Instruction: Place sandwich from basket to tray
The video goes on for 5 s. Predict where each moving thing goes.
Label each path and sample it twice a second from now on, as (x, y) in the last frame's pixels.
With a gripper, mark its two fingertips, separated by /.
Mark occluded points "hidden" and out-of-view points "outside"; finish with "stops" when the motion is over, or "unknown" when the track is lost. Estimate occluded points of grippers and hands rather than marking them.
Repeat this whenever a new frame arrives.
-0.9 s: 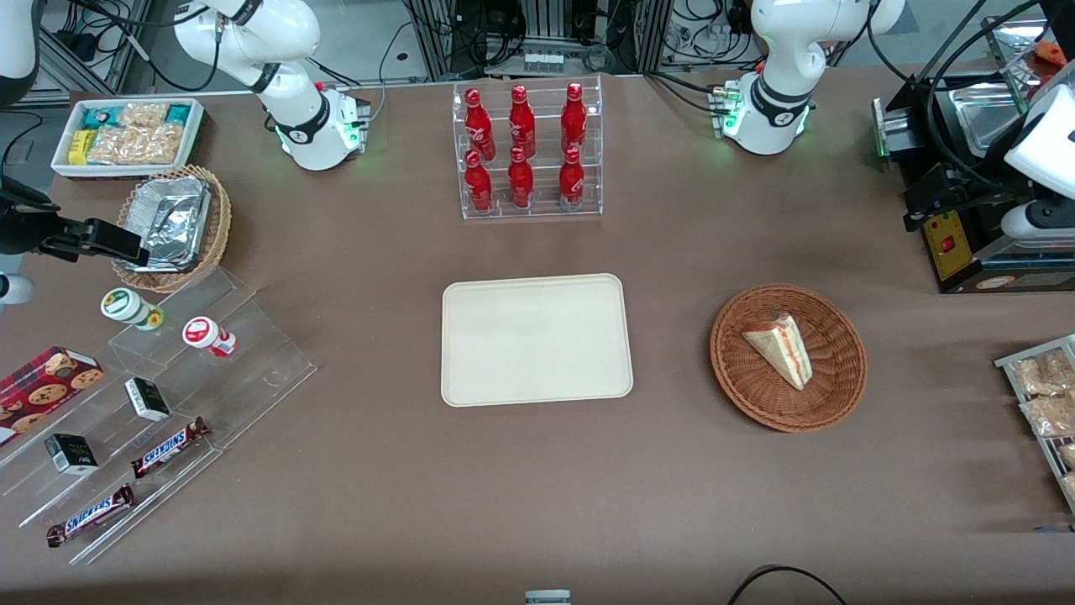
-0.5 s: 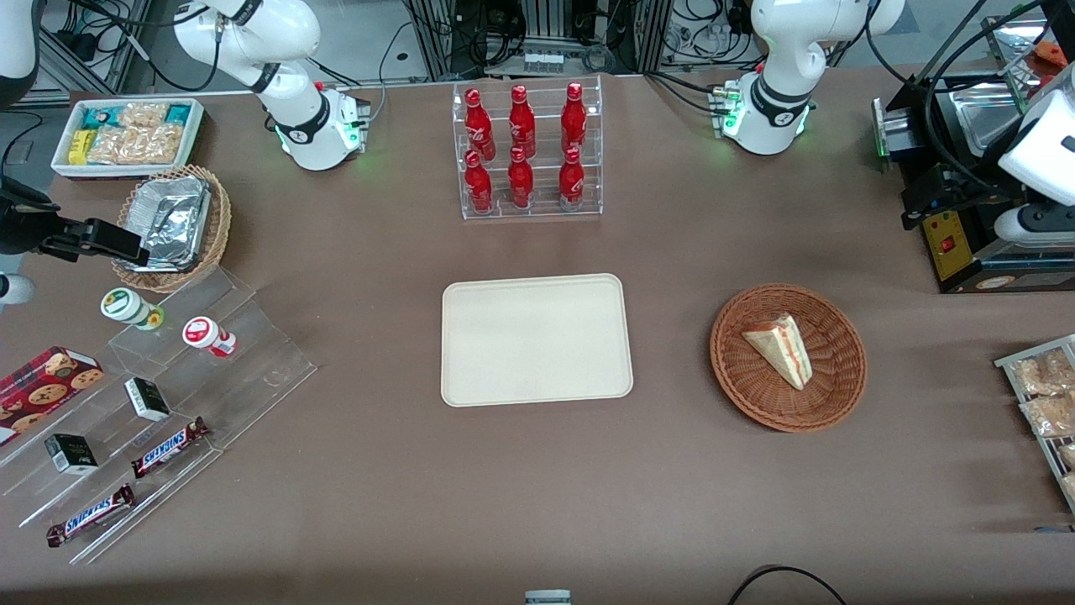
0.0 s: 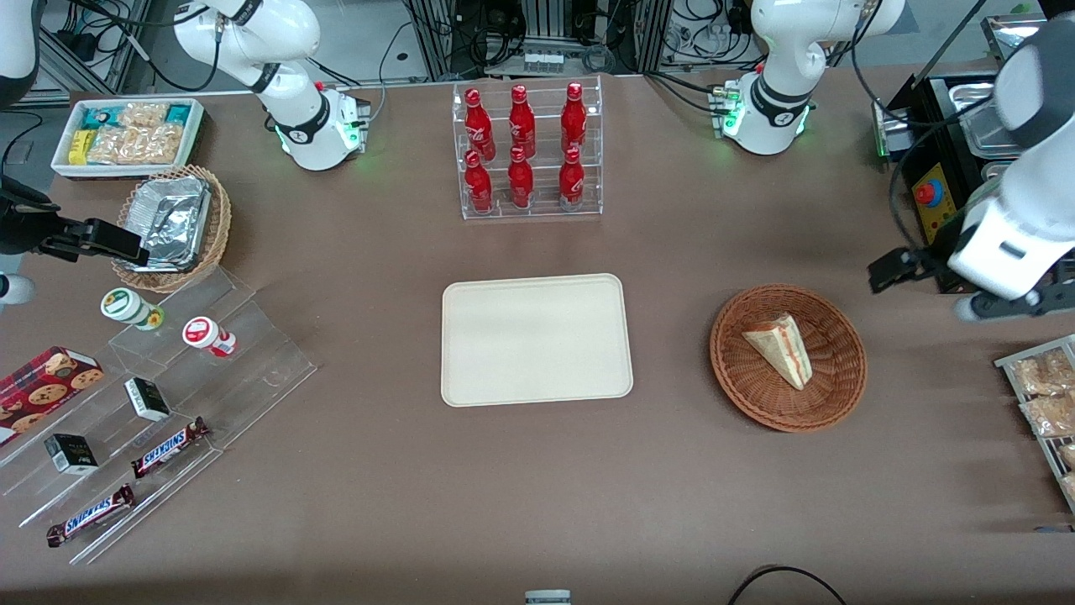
wrapped triangular sandwich: (779, 348) (779, 348) (779, 348) (779, 348) (779, 348) (779, 348) (779, 351) (787, 349) (744, 344) (653, 341) (570, 338)
gripper: (873, 290)/(936, 280) (833, 326)/(881, 303) (794, 339)/(834, 314) (779, 343)/(816, 318) (767, 344)/(804, 319) (764, 342)/(800, 318) (765, 347)/(788, 331) (779, 344)/(790, 336) (754, 324)/(761, 321) (643, 315)/(652, 313) (562, 314)/(569, 314)

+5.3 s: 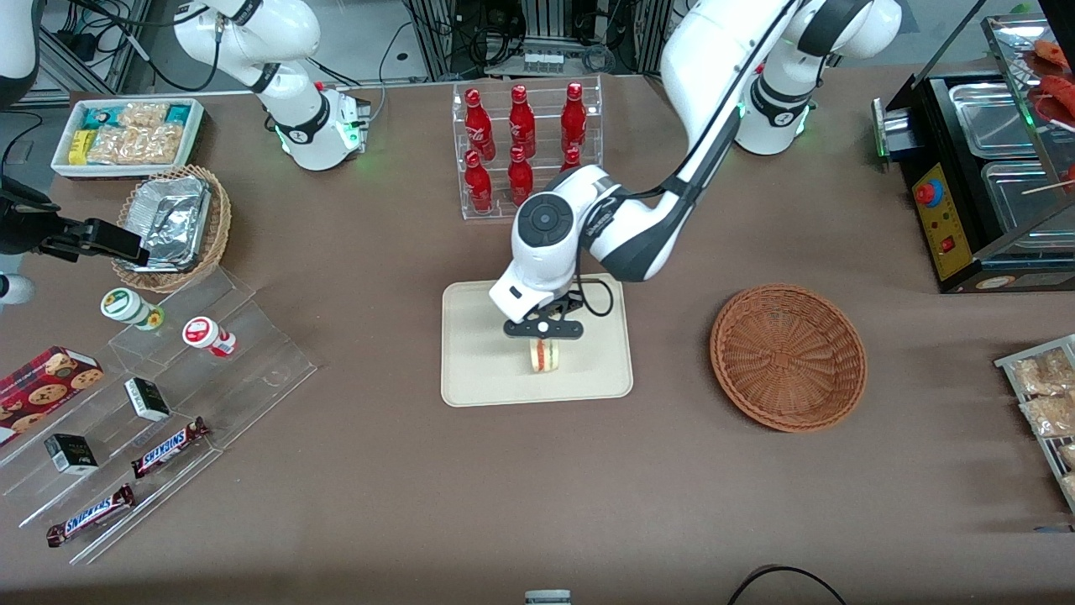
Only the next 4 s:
gripper: (541, 316)/(549, 316) (534, 319)/(542, 320) (530, 321)/(541, 322) (511, 319)/(554, 319) (569, 304)/(624, 291) (713, 272)/(776, 259) (829, 260)/(897, 255) (881, 246)/(950, 245) (888, 245)/(959, 244)

